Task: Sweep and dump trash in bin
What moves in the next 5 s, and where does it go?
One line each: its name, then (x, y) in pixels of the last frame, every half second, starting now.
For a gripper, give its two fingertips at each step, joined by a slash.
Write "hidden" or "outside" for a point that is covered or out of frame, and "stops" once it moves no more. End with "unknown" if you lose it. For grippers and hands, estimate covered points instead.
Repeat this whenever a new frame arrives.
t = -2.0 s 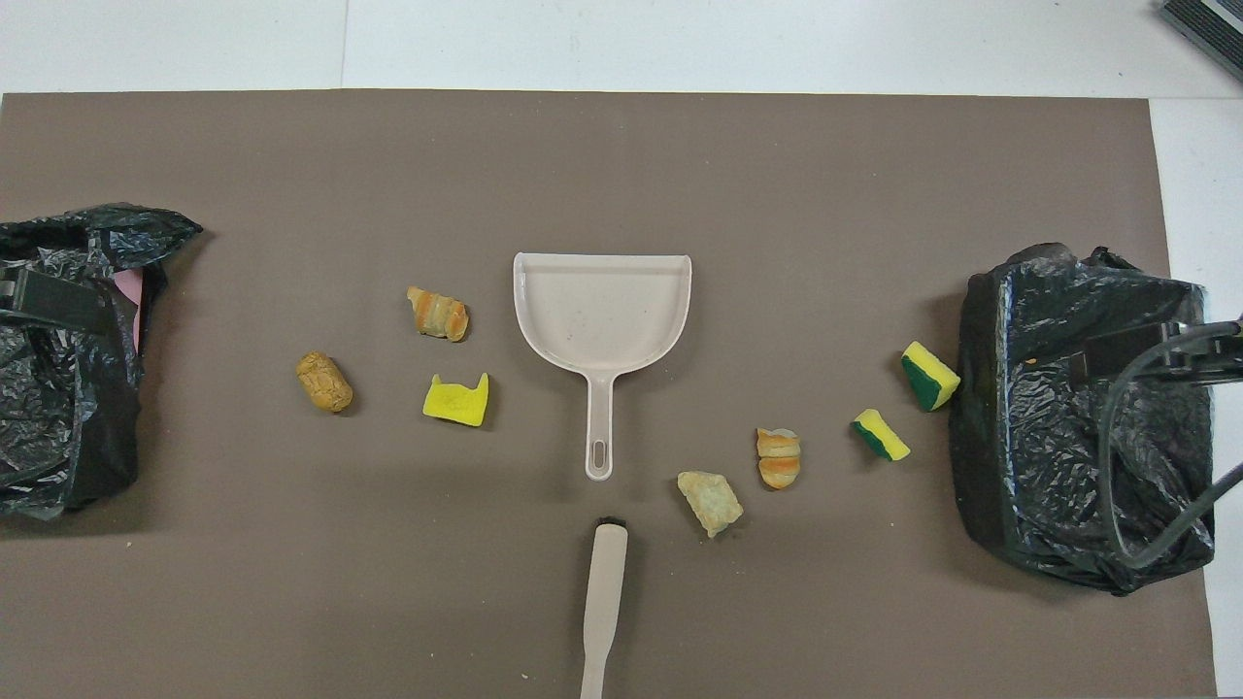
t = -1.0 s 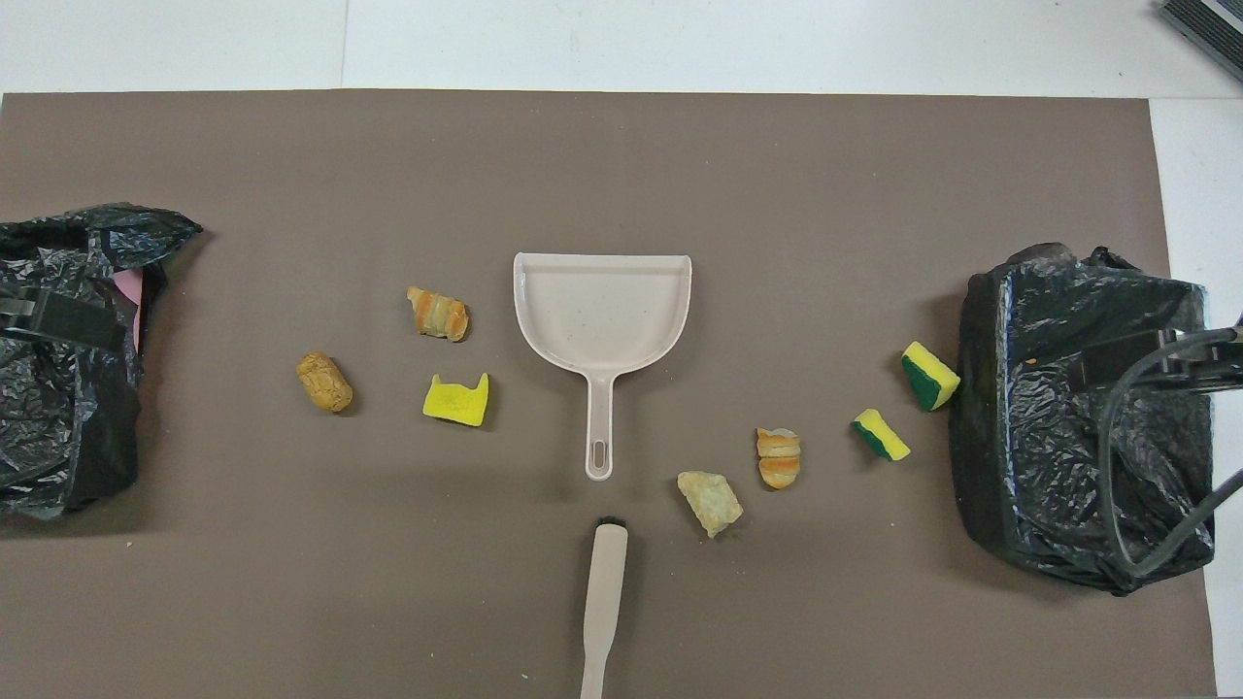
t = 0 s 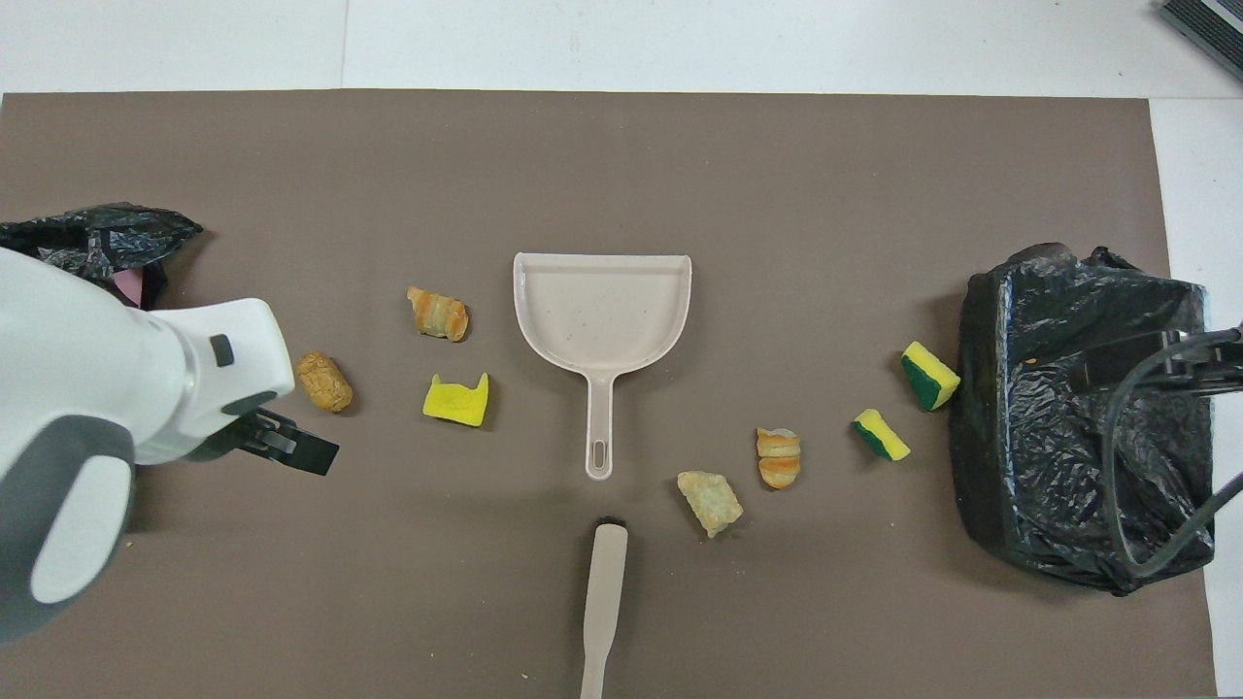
beige dustpan: (602, 330) (602, 330) (602, 330) (602, 330) (602, 330) (602, 330) (602, 330) (602, 330) (600, 330) (606, 315) (646, 279)
beige hand brush: (600, 627) (600, 627) (600, 627) (600, 627) (600, 627) (600, 627) (598, 627) (557, 612) (453, 562) (403, 526) (313, 450)
robot's left gripper: (349, 473)/(266, 432) (469, 551)/(392, 507) (570, 623)/(497, 588) (619, 697)/(546, 669) outside/(546, 674) outside/(556, 684) (586, 695)/(567, 688) (531, 648)/(510, 648) (466, 599)/(445, 604) (374, 525)/(351, 530) (232, 453)/(209, 457)
robot's right gripper: (1194, 381)/(1082, 380) (1195, 383)/(1084, 381) (1202, 383)/(1090, 380) (1199, 383)/(1088, 381) (1073, 368)/(962, 366) (828, 342)/(733, 334) (662, 397)/(585, 397) (629, 416)/(557, 420) (609, 418)/(582, 420) (661, 379)/(636, 383) (727, 357)/(708, 373)

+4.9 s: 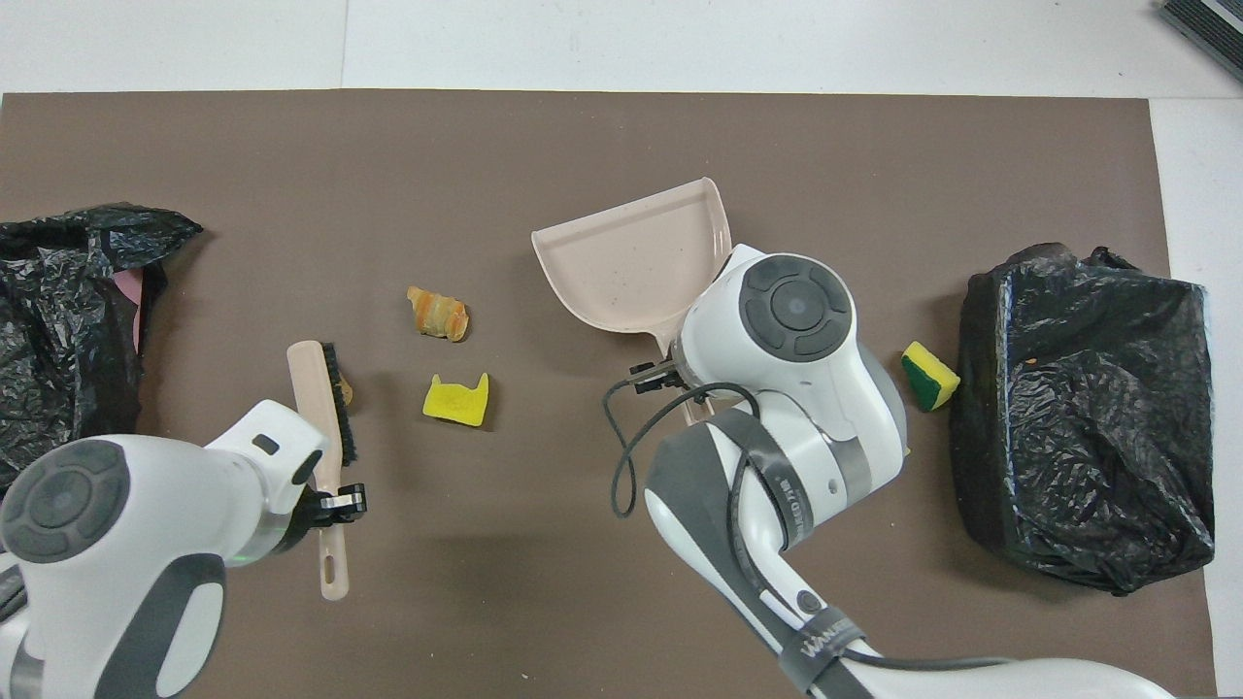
beige dustpan: (643, 274) (655, 296) (662, 311) (662, 316) (664, 320) (664, 322) (668, 327) (668, 328) (670, 328) (677, 330) (681, 329)
beige hand brush: (322, 464) (283, 406) (286, 378) (369, 398) (365, 415) (350, 501) (432, 516) (477, 482) (508, 439) (471, 403) (444, 386)
brown nugget: (324, 382) (324, 382) (341, 387) (403, 413) (429, 431) (429, 431) (442, 428) (480, 411) (516, 384) stops
yellow sponge scrap: (456, 400) (456, 400) (456, 400) (460, 402) (487, 413) (488, 414) (499, 410) (535, 407) (564, 404) (566, 414) (565, 417)
robot's left gripper: (265, 469)/(242, 473) (218, 421)/(196, 422) (298, 425)/(277, 422) (403, 451)/(383, 452) (384, 456)/(362, 459) (370, 542)/(349, 549) (471, 555)/(453, 566) (517, 509)/(501, 522) (555, 462)/(539, 476) (476, 420)/(457, 431) (370, 382)/(349, 387)
robot's right gripper: (716, 362)/(695, 376) (757, 348)/(742, 367) (757, 366)/(743, 386) (758, 369)/(744, 388) (759, 373)/(745, 392) (759, 374)/(745, 393) (760, 378)/(746, 397) (762, 379)/(747, 398) (762, 378)/(748, 397) (782, 353)/(775, 376) (799, 332)/(799, 356)

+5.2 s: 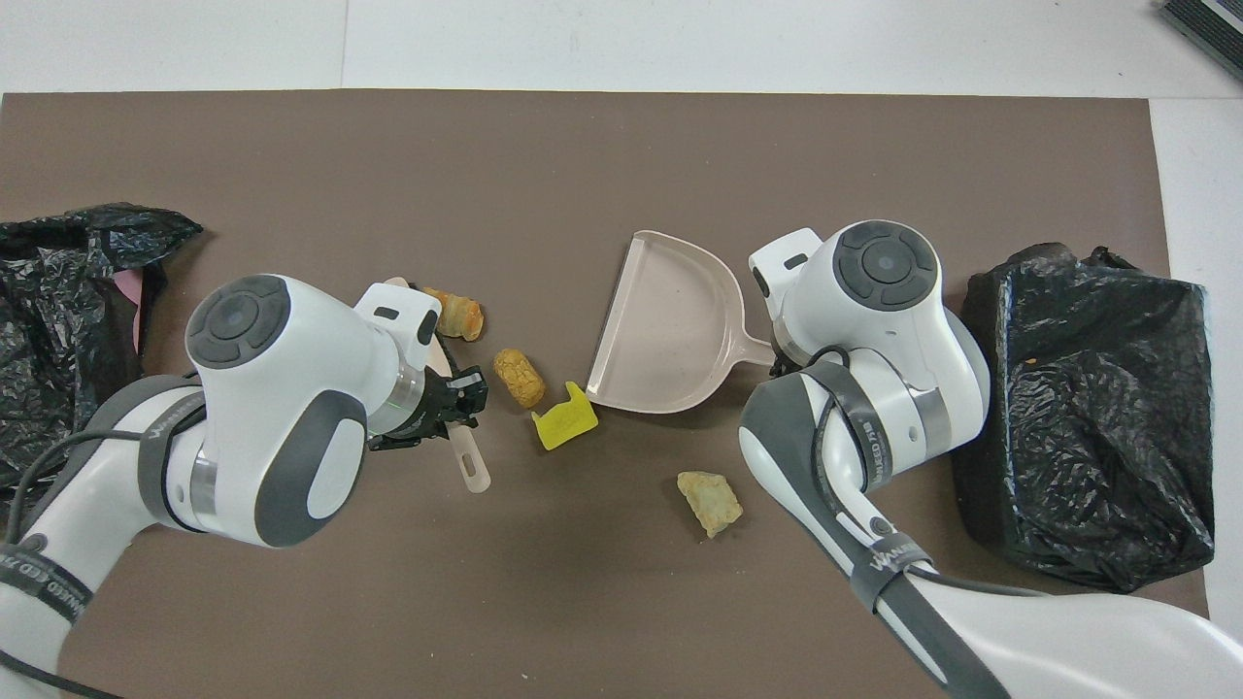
beige dustpan: (682, 328) (695, 346) (695, 346) (695, 346) (695, 346) (696, 346) (701, 343) (716, 332) (822, 332) (893, 356) (1185, 420)
beige hand brush: (439, 382) (420, 388) (460, 412) (548, 423) (642, 417) (644, 406) (592, 410) (532, 472) (583, 582) (583, 596) (572, 594)
striped croissant piece: (453, 313) (469, 323) (510, 335) (586, 333) (672, 337) (682, 336) (688, 333) (703, 323) (808, 322) (871, 347) (1153, 403)
brown nugget: (519, 377) (520, 378) (538, 388) (591, 386) (686, 393) (692, 388) (697, 386) (712, 377) (820, 380) (889, 409) (1183, 467)
yellow sponge scrap: (565, 417) (565, 418) (569, 424) (585, 425) hidden hidden (666, 396) (679, 387) (781, 390) (848, 418) (1135, 475)
robot's left gripper: (358, 384)/(337, 388) (434, 437)/(413, 436) (502, 470)/(481, 472) (586, 458)/(567, 461) (677, 456)/(658, 460) (682, 448)/(662, 455) (590, 428)/(569, 435) (551, 517)/(529, 522) (600, 640)/(579, 643) (596, 648)/(555, 654) (568, 524)/(495, 550)
robot's right gripper: (798, 333)/(799, 357) (797, 335)/(797, 359) (797, 335)/(797, 359) (797, 335)/(798, 359) (798, 336)/(798, 359) (798, 336)/(798, 359) (802, 334)/(803, 358) (817, 327)/(817, 351) (937, 326)/(937, 352) (1148, 386)/(1151, 417) outside

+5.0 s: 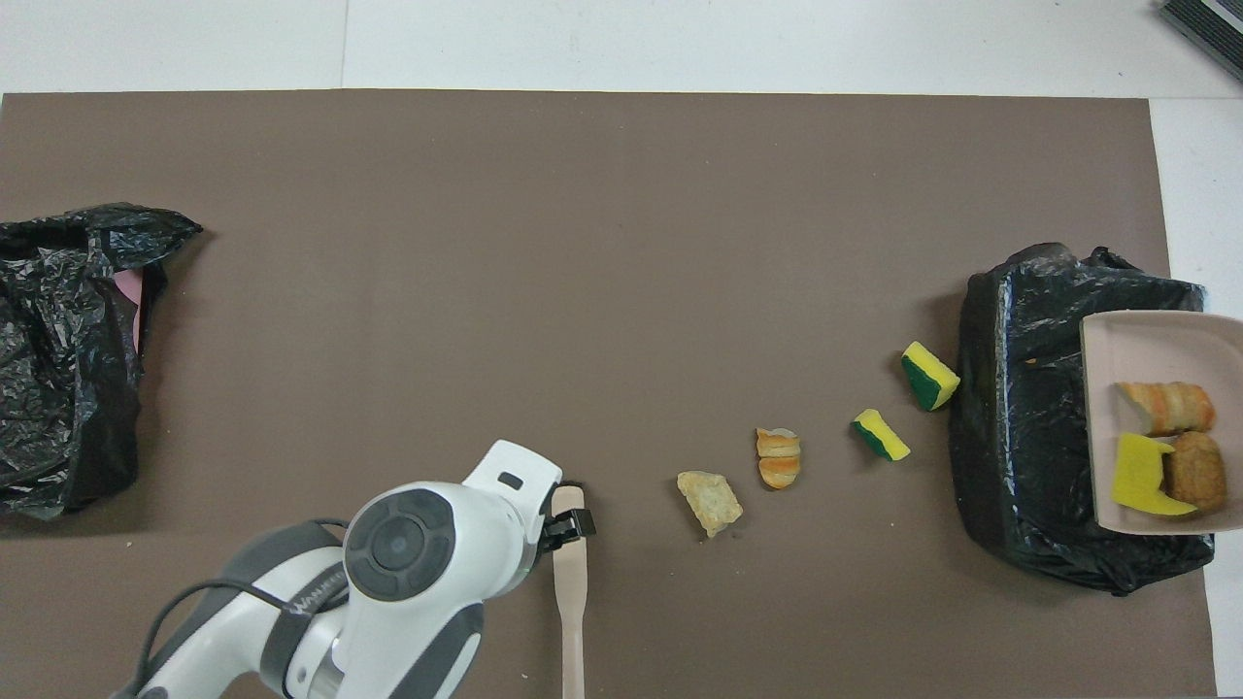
beige dustpan: (1198, 423) (1200, 445) (1169, 441) (1146, 443) (1148, 420) (1121, 408) (966, 379) (777, 347) (643, 328) (567, 326) (550, 328)
striped croissant piece: (1165, 406) (1127, 427) (1063, 439) (1039, 446) (1043, 445) hidden hidden hidden (1043, 445) stops
brown nugget: (1196, 470) (1140, 487) (1090, 493) (1032, 503) (1033, 499) (1033, 499) hidden hidden (1033, 499) stops
yellow sponge scrap: (1148, 478) (1088, 487) (1057, 503) (1066, 499) hidden hidden hidden hidden (1080, 501) stops
robot's left gripper: (565, 518)/(492, 544) (470, 387)/(394, 409) (326, 314)/(243, 320) (187, 288)/(89, 288) (115, 317)/(4, 321) (79, 331)/outside (85, 343)/outside stops
robot's right gripper: outside outside outside outside outside outside (1102, 421)/(1084, 451) (844, 414)/(818, 431) (660, 405)/(632, 409) (574, 406)/(548, 406) (563, 417)/(538, 417)

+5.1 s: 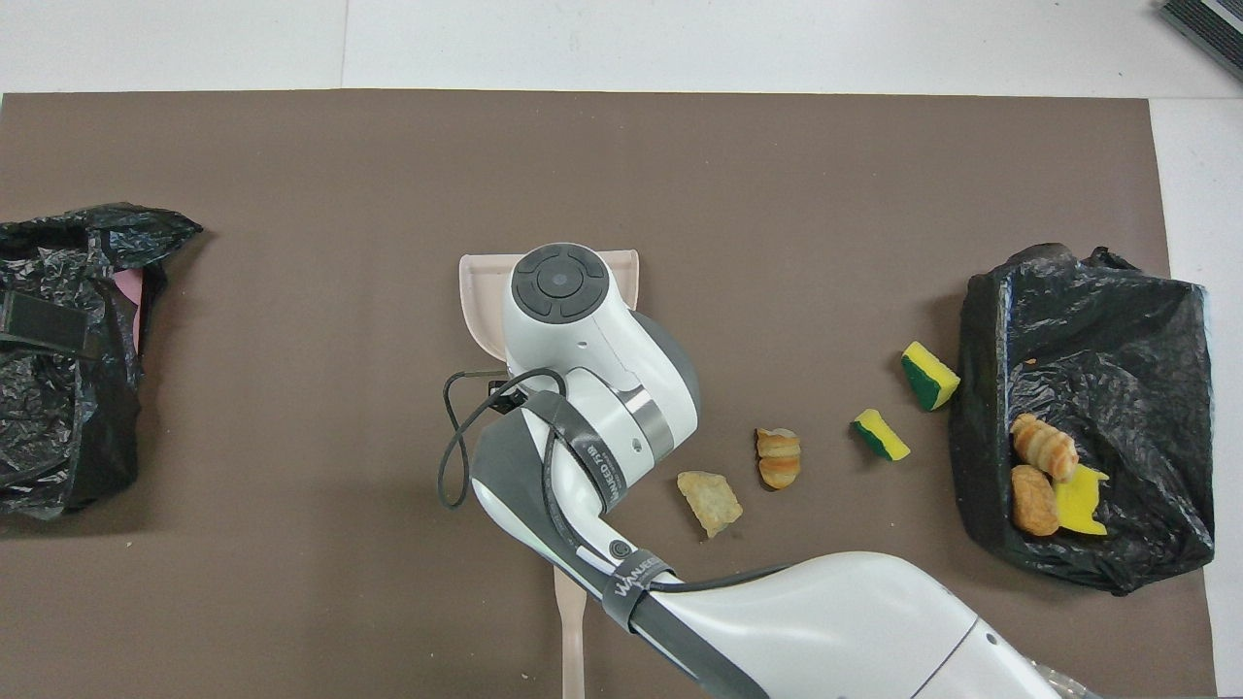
beige dustpan: (550, 328) (550, 328) (550, 328) (550, 328) (550, 328) (550, 328) (550, 328) (549, 326) (533, 314) (486, 294) (466, 348)
beige hand brush: (571, 594) (571, 594) (571, 594) (571, 594) (571, 594) (571, 594) (563, 601) (640, 579) (729, 549) (793, 512) (819, 487)
robot's left gripper: (80, 343)/outside (82, 343)/outside (149, 337)/(35, 331) (296, 325)/(197, 312) (443, 314)/(357, 306) (547, 340)/(471, 337) (583, 399)/(511, 399) (573, 406)/(533, 407) (542, 394)/(518, 394) (440, 386)/(416, 377) (387, 443)/(367, 425)
robot's right gripper: (564, 417)/(538, 417) (586, 421)/(543, 422) (614, 465)/(566, 468) (613, 551)/(565, 557) (602, 636)/(554, 644) (591, 668)/(548, 675) (582, 678)/(560, 682) (615, 676)/(592, 678) (766, 633)/(742, 637) (835, 581)/(813, 586) (855, 553)/(834, 558)

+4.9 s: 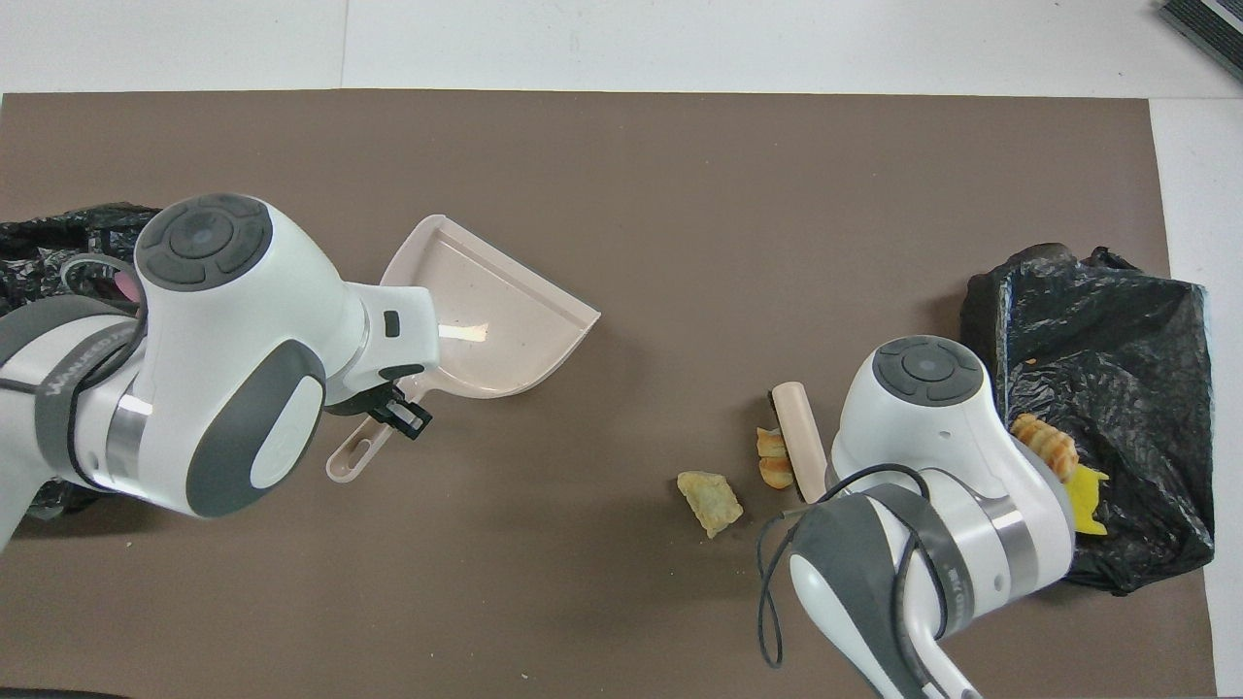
beige dustpan: (474, 326) (466, 402) (475, 466) (527, 537) (540, 534) (546, 528) (561, 518) (573, 513) stops
beige hand brush: (818, 491) (820, 483) (820, 483) (820, 483) (820, 483) (820, 483) (820, 483) (820, 483) (820, 483) (827, 478) (897, 419)
robot's left gripper: (399, 423)/(378, 407) (377, 508)/(361, 487) (385, 558)/(378, 532) (426, 582)/(423, 555) (437, 579)/(431, 553) (443, 574)/(436, 548) (464, 561)/(458, 536) stops
robot's right gripper: (854, 558)/(833, 563) (855, 552)/(833, 558) (855, 552)/(833, 558) (855, 552)/(833, 558) (855, 553)/(833, 558) (855, 553)/(833, 558) (855, 553)/(833, 558) (855, 553)/(833, 558) (855, 553)/(833, 558) (855, 552)/(834, 558) (942, 477)/(919, 485)

